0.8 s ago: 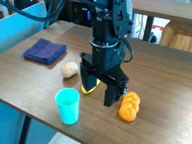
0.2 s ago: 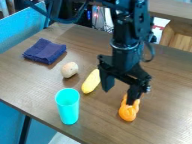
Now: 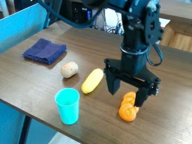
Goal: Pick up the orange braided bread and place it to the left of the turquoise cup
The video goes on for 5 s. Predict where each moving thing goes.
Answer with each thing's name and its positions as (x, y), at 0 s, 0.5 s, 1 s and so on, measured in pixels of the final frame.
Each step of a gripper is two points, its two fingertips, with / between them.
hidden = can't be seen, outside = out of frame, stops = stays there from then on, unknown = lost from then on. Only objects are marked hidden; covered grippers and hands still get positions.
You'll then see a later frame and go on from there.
orange braided bread: (129, 107) (129, 107) (129, 107) (129, 107) (126, 107) (121, 108) (121, 92) (94, 67) (48, 59) (36, 68) (41, 83)
black robot gripper: (113, 94)/(138, 106) (116, 102)/(139, 114) (116, 103)/(140, 112) (117, 103)/(140, 110) (114, 106)/(136, 113) (110, 110)/(131, 116) (110, 97)/(130, 104) (82, 73)/(102, 79) (36, 66)/(56, 70) (24, 75)/(42, 78) (30, 87)/(47, 91)

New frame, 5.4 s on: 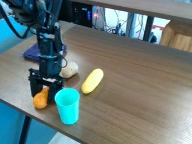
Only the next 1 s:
orange braided bread: (46, 95) (48, 99) (48, 100)
black robot gripper: (35, 97)/(51, 101) (36, 85)/(53, 90) (22, 61)/(39, 67)

